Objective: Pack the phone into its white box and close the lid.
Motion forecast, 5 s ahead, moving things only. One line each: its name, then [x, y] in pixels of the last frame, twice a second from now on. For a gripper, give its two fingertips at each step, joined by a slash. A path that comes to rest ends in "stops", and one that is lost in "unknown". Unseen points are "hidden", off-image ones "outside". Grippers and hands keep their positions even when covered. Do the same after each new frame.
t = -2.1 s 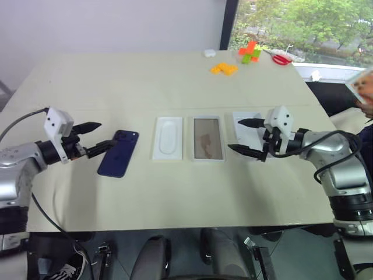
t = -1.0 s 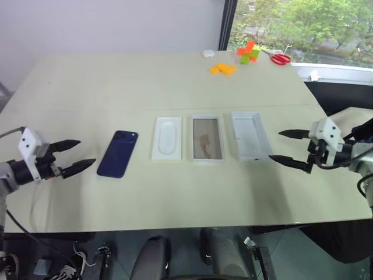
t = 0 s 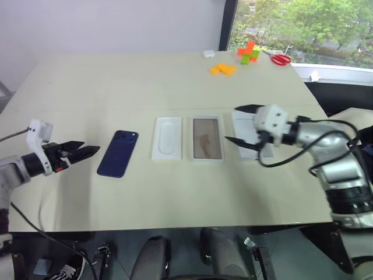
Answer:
white tray insert: [168, 138] [168, 138] [168, 138] [168, 138] [171, 135] [175, 120] [191, 123] [202, 131] [207, 136] [205, 134] [204, 135]
left gripper: [85, 142]/[100, 147] [110, 137]/[124, 139] [138, 132]/[149, 132] [160, 138]/[164, 137] [161, 138]/[165, 135] [164, 123]/[167, 121] [179, 124]/[182, 123] [190, 132]/[193, 131] [197, 135]/[200, 134] [198, 133]/[206, 132] [200, 130]/[212, 130]
right gripper: [234, 108]/[224, 137] [209, 113]/[201, 142] [202, 115]/[195, 144] [204, 117]/[196, 145] [209, 117]/[201, 145] [234, 124]/[226, 151] [247, 125]/[238, 151] [247, 124]/[238, 150] stops

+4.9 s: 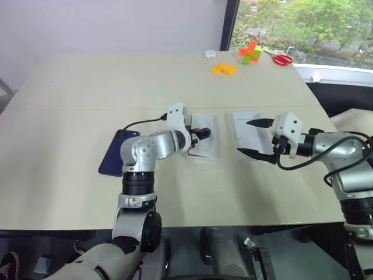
left gripper: [199, 132]/[211, 132] [205, 123]/[216, 123] [207, 123]/[211, 121] [209, 131]/[212, 130] [211, 140]/[214, 139] [190, 125]/[192, 124] [154, 122]/[156, 121] [144, 129]/[149, 135] [135, 129]/[146, 143] [110, 128]/[119, 133] [102, 136]/[108, 136]
right gripper: [246, 123]/[237, 149] [244, 121]/[234, 147] [243, 120]/[234, 146] [243, 117]/[233, 143] [243, 115]/[233, 141] [239, 113]/[228, 139] [223, 118]/[212, 144] [206, 127]/[199, 153] [200, 124]/[192, 149] [181, 118]/[175, 138] [166, 125]/[164, 132]

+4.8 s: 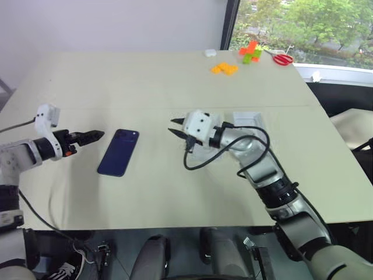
dark blue phone: [118, 153] [123, 153] [128, 153] [133, 152] [135, 152] [134, 155] [132, 157] [132, 153] [130, 141] [167, 127] [188, 120]
left gripper: [99, 131]/[105, 132] [107, 143]/[113, 140] [116, 155]/[121, 148] [121, 155]/[126, 145] [123, 155]/[129, 145] [128, 158]/[136, 148] [133, 160]/[142, 151] [135, 159]/[139, 156] [133, 148]/[137, 144] [170, 136]/[173, 133] [190, 128]/[194, 125]
right gripper: [170, 120]/[168, 128] [160, 132]/[159, 137] [149, 145]/[150, 146] [151, 148]/[151, 150] [148, 149]/[149, 150] [147, 150]/[147, 152] [145, 152]/[146, 153] [146, 151]/[147, 153] [147, 117]/[145, 121] [221, 121]/[212, 146] [231, 125]/[220, 149]

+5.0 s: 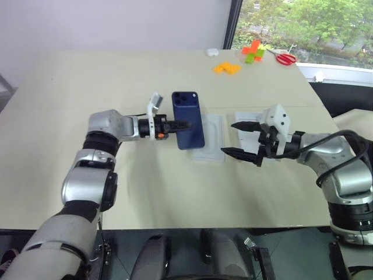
dark blue phone: [188, 120] [201, 126] [208, 132] [211, 134] [209, 135] [208, 136] stops
left gripper: [190, 128]/[194, 125] [201, 134]/[204, 131] [207, 135]/[213, 131] [207, 134]/[216, 129] [196, 132]/[204, 129] [181, 127]/[186, 124] [171, 124]/[176, 121] stops
right gripper: [231, 125]/[220, 149] [234, 130]/[224, 153] [233, 132]/[223, 155] [231, 132]/[221, 156] [228, 130]/[219, 154] [219, 124]/[207, 147] [205, 118]/[192, 138] [197, 119]/[190, 129] [201, 126]/[198, 129] [196, 121]/[194, 124] [192, 120]/[191, 122]

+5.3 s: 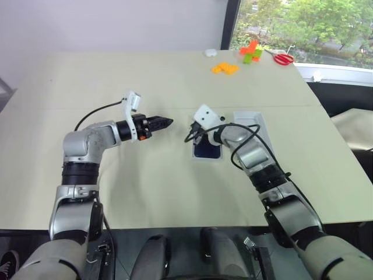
white box lid with phone picture: [254, 136] [254, 136] [254, 136] [254, 136] [254, 136] [254, 136] [245, 129] [227, 117] [186, 90] [181, 89] [174, 114]
left gripper: [169, 123]/[174, 120] [172, 121]/[178, 124] [169, 120]/[179, 133] [167, 121]/[174, 145] [173, 121]/[182, 145] [172, 121]/[182, 145] [170, 121]/[182, 143] [165, 119]/[177, 140] [148, 111]/[160, 129] [142, 110]/[155, 128] [139, 114]/[152, 132]
right gripper: [194, 124]/[192, 126] [203, 111]/[197, 119] [232, 112]/[213, 123] [242, 122]/[223, 126] [243, 129]/[224, 134] [242, 131]/[227, 134] [232, 124]/[224, 126] [216, 110]/[213, 111] [187, 83]/[182, 78] [183, 81]/[178, 76] [174, 107]/[170, 103]

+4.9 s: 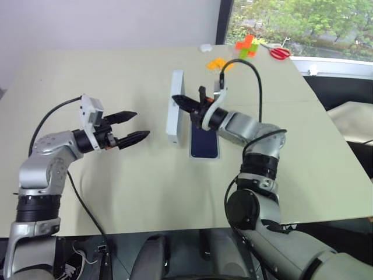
white box lid with phone picture: [175, 108] [177, 119] [182, 126] [189, 131] [199, 136] [199, 137] [199, 137] [199, 137] [200, 136] [202, 135] [205, 134]
left gripper: [138, 113]/[150, 132] [148, 115]/[161, 132] [159, 117]/[173, 132] [171, 121]/[185, 135] [180, 121]/[193, 134] [173, 114]/[188, 129] [166, 133]/[176, 142] [174, 143]/[178, 145] [180, 140]/[182, 141] [184, 135]/[185, 136] [187, 132]/[189, 133]
right gripper: [176, 101]/[172, 97] [176, 113]/[170, 108] [180, 120]/[171, 114] [195, 121]/[184, 112] [245, 99]/[227, 97] [232, 109]/[224, 109] [220, 117]/[217, 118] [219, 131]/[218, 132] [219, 133]/[219, 135] [220, 132]/[219, 133] [222, 131]/[222, 133]

